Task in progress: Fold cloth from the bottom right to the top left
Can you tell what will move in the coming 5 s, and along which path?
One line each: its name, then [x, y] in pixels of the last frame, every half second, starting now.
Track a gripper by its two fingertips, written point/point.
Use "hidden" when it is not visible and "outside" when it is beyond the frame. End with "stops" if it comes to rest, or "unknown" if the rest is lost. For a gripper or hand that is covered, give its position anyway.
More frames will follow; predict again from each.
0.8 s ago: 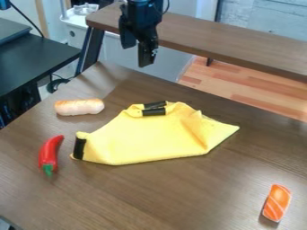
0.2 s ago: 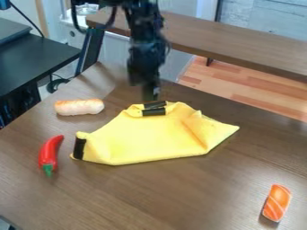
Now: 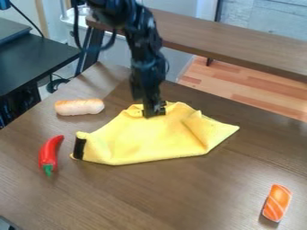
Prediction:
yellow cloth: [153, 134] [153, 135] [153, 135] [153, 149] [150, 173] [150, 182] [157, 157] [164, 132] [160, 137] [151, 159] [147, 171]
black robot gripper: [152, 117]/[137, 99] [159, 138]/[147, 120] [157, 146]/[145, 128] [155, 164]/[144, 144] [150, 190]/[141, 169] [150, 198]/[140, 175] [160, 170]/[148, 150] [169, 141]/[156, 125] [163, 148]/[151, 131] [152, 172]/[141, 153] [147, 183]/[136, 163]

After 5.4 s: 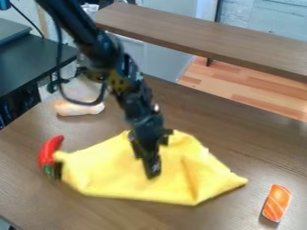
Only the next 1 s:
yellow cloth: [150, 170] [159, 143] [160, 132]
black robot gripper: [153, 178]/[140, 158] [163, 150]/[149, 134] [166, 138]/[150, 125]

